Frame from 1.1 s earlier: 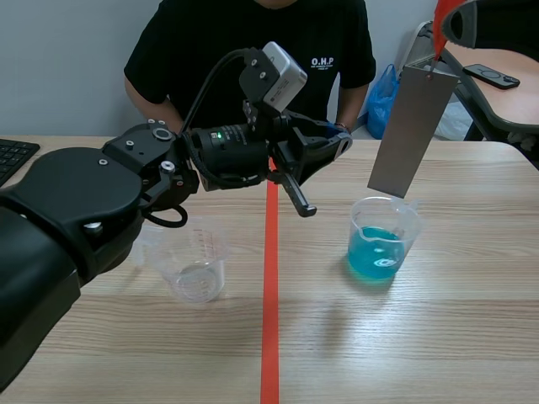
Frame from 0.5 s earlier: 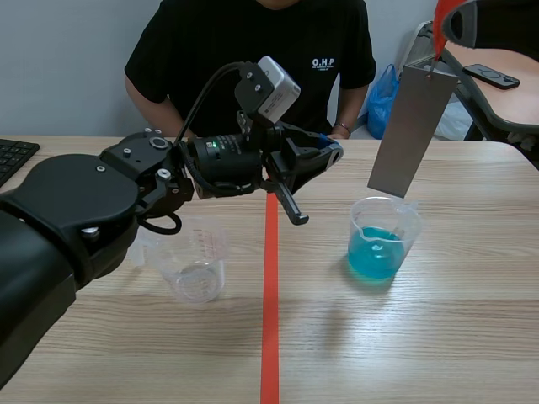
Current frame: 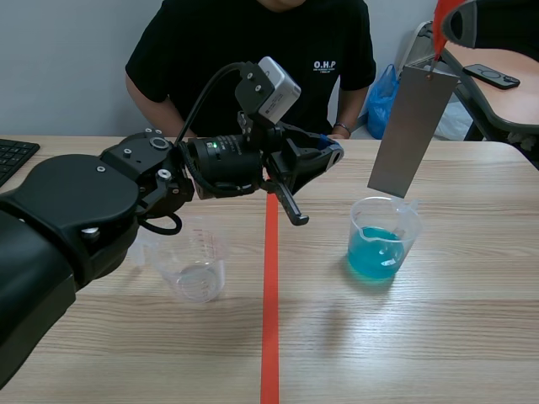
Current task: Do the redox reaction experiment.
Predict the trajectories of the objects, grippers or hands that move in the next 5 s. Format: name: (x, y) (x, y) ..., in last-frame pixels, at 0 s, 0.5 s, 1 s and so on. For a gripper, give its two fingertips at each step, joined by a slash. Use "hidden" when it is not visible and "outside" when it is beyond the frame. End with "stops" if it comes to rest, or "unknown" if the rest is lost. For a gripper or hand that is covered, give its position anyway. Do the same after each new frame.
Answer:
metal plate with red alligator clip: (414, 116) (414, 116) (414, 116) (414, 116) (414, 116) (413, 109) (360, 111) (257, 129) (161, 158) (158, 164) (171, 189)
robot's left gripper: (336, 148)/(336, 148) (336, 148)/(336, 148) (195, 153)/(195, 153) outside outside outside stops
robot's right gripper: (453, 25)/(454, 24) (453, 25)/(454, 24) (453, 25)/(454, 24) (453, 25)/(454, 24) (453, 25)/(454, 24) (454, 16)/(454, 16) (389, 18)/(390, 17) (256, 57)/(257, 56) (142, 88)/(143, 87) (140, 98)/(141, 96) (155, 143)/(156, 141)

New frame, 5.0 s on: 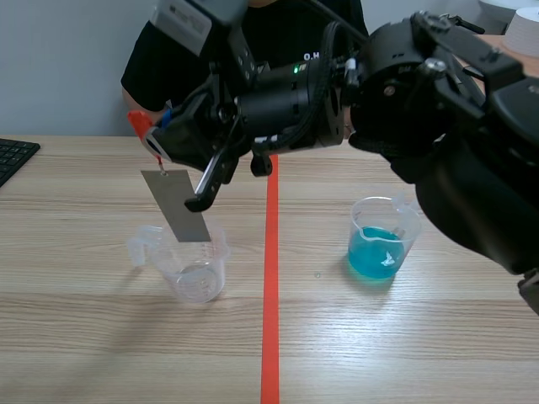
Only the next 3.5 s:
metal plate with red alligator clip: (171, 189) (186, 216) (185, 231) (177, 245) (168, 259) (164, 264) stops
robot's right gripper: (155, 143)/(156, 141) (179, 172)/(180, 171) (168, 199)/(179, 181) (112, 267)/(152, 195) (143, 277)/(186, 184) (336, 228)/(367, 154) (388, 215)/(422, 152) (348, 260)/(397, 198)

